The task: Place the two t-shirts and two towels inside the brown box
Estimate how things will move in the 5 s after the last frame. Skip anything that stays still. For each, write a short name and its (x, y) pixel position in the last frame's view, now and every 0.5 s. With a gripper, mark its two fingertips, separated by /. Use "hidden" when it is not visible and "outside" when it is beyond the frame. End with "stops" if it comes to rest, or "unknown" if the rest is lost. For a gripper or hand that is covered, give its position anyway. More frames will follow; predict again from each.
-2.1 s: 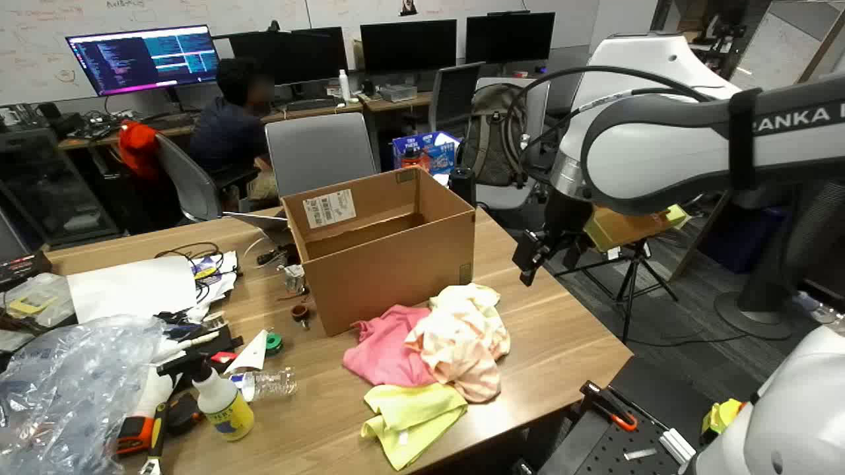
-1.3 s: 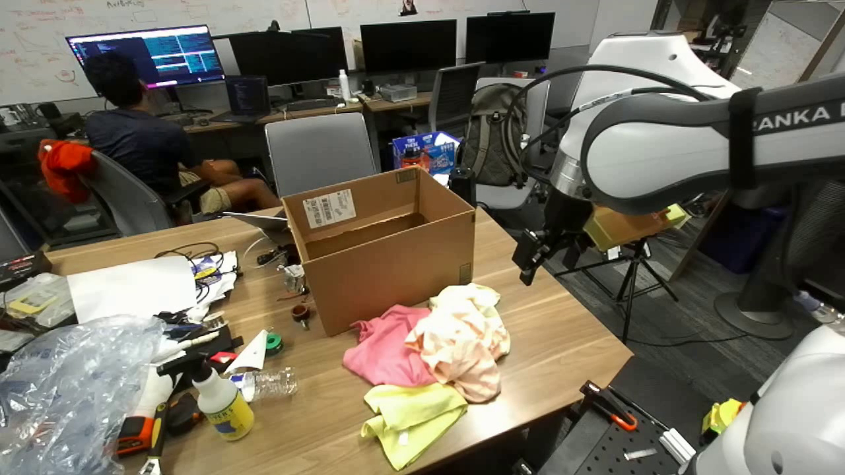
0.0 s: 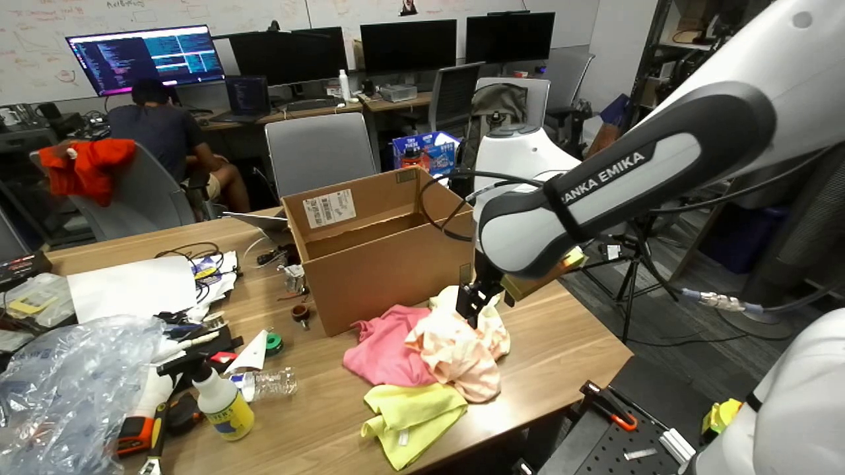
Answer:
gripper: (508, 304)/(474, 325) (493, 324)/(460, 344) (481, 319)/(447, 335) (495, 327)/(462, 342) (485, 339)/(451, 353) (479, 344)/(446, 358) (476, 331)/(444, 344) (482, 340)/(451, 354) (484, 349)/(454, 363) (474, 340)/(463, 345) (467, 296)/(467, 296)

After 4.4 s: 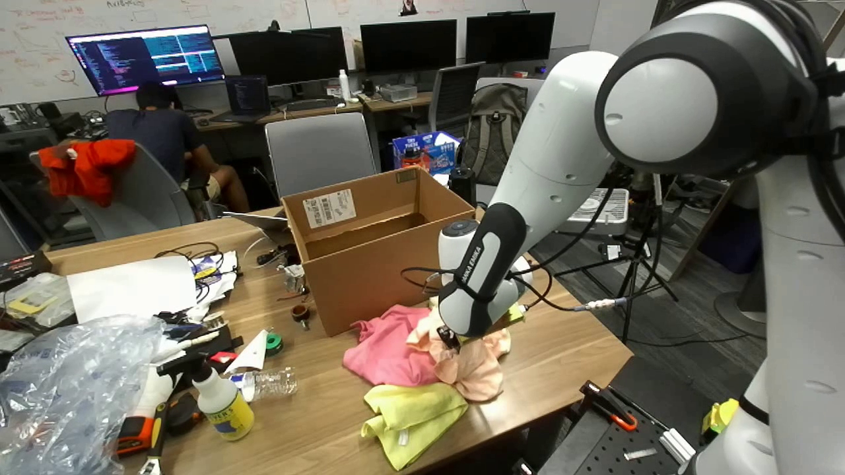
peach t-shirt: (461, 352) (461, 339) (462, 326) (452, 293) (453, 247) (446, 205) (428, 177) (407, 170) (382, 161) (366, 138) (381, 156)
gripper: (476, 346)/(460, 353) (468, 305)/(467, 305) (465, 268)/(465, 269) (457, 213)/(456, 213) (450, 146)/(449, 146) (442, 88)/(441, 88) (421, 37)/(421, 37) (387, 45)/(387, 45) (356, 39)/(355, 39) (351, 4)/(350, 4) outside

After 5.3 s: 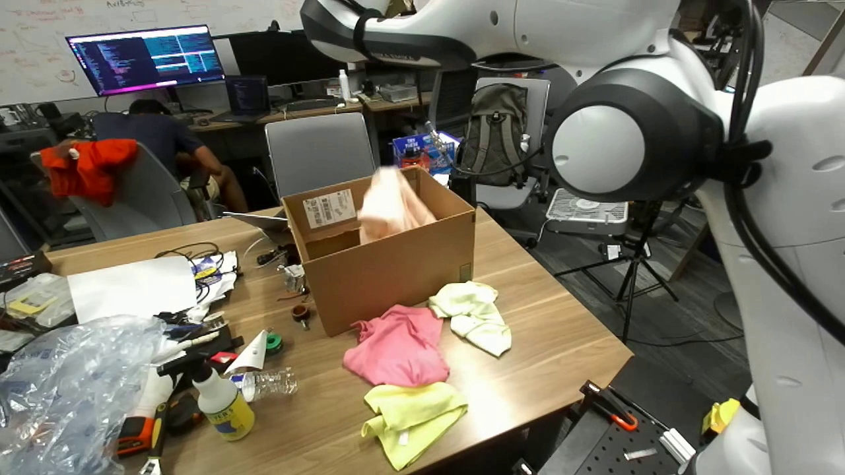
peach t-shirt: (392, 214) (392, 224) (391, 235) (391, 241) (391, 241) (391, 241) (391, 241) (391, 241) hidden hidden hidden
gripper: (378, 9)/(366, 17) (398, 21)/(367, 44) (416, 35)/(379, 59) (438, 69)/(398, 88) (457, 136)/(418, 149) (476, 196)/(438, 208) (475, 232)/(437, 245) (468, 260)/(431, 274) (453, 287)/(417, 305) (435, 308)/(401, 327) (422, 321)/(388, 339)

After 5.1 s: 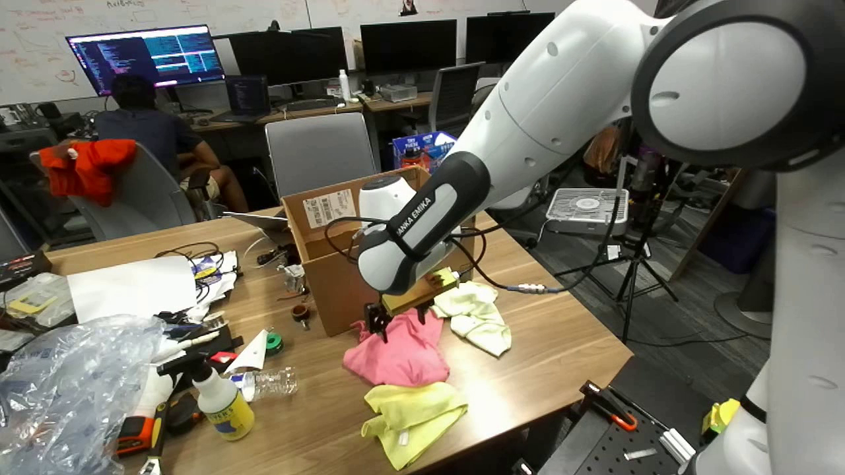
pink t-shirt: (397, 348) (397, 348) (397, 348) (397, 348) (397, 348) (398, 351) (398, 346) (396, 334) (394, 323) (390, 297) (387, 260)
yellow towel: (412, 420) (412, 420) (412, 420) (412, 420) (412, 420) (413, 420) (414, 407) (416, 382) (418, 357) (419, 313) (415, 264)
gripper: (421, 322)/(387, 340) (420, 335)/(387, 352) (422, 351)/(389, 369) (425, 361)/(391, 377) (428, 363)/(395, 379) (436, 369)/(403, 384) (433, 373)/(408, 385) (420, 365)/(412, 368) (417, 320)/(412, 322) (415, 273)/(410, 275) (411, 218)/(405, 221)

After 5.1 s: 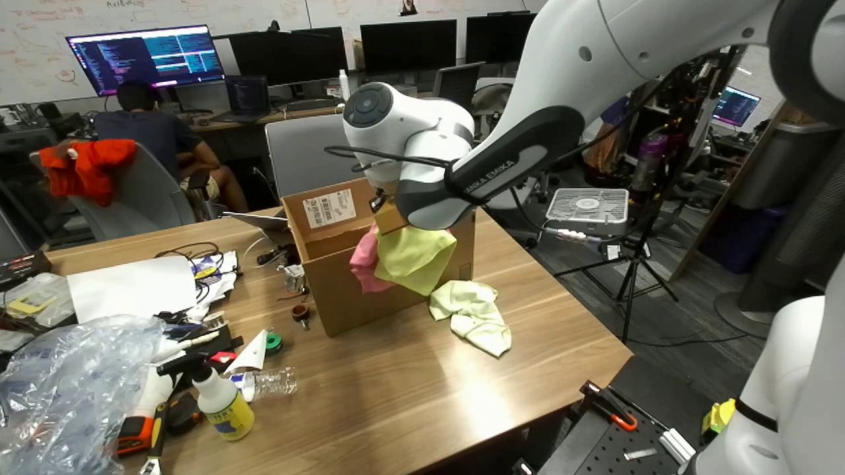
pink t-shirt: (387, 255) (373, 199) (370, 164) (367, 166) (369, 170) (368, 167) (360, 164) (386, 232) hidden hidden hidden
yellow towel: (415, 257) (400, 197) (396, 165) (392, 173) (394, 178) (391, 175) (382, 173) (379, 241) hidden hidden hidden
gripper: (410, 210)/(404, 212) (396, 140)/(390, 143) (389, 97)/(383, 100) (384, 121)/(378, 124) (387, 126)/(381, 129) (388, 124)/(382, 127) (377, 124)/(372, 126) (387, 122)/(366, 132) (405, 122)/(371, 139) (423, 132)/(388, 151) (451, 164)/(412, 182)

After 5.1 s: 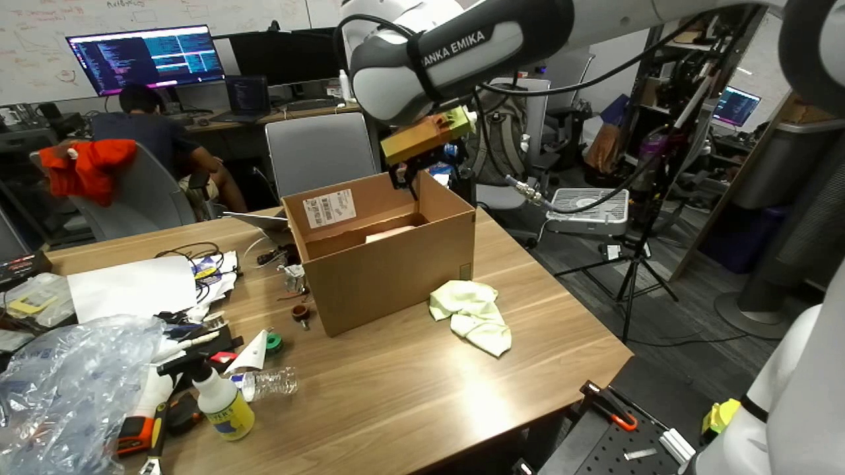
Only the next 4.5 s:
gripper: (458, 179)/(419, 196) (480, 235)/(440, 246) (483, 270)/(444, 275) (486, 292)/(449, 300) (495, 303)/(458, 311) (497, 310)/(461, 314) (503, 319)/(467, 321) (503, 326)/(468, 328) (495, 316)/(461, 317) (498, 313)/(465, 315)

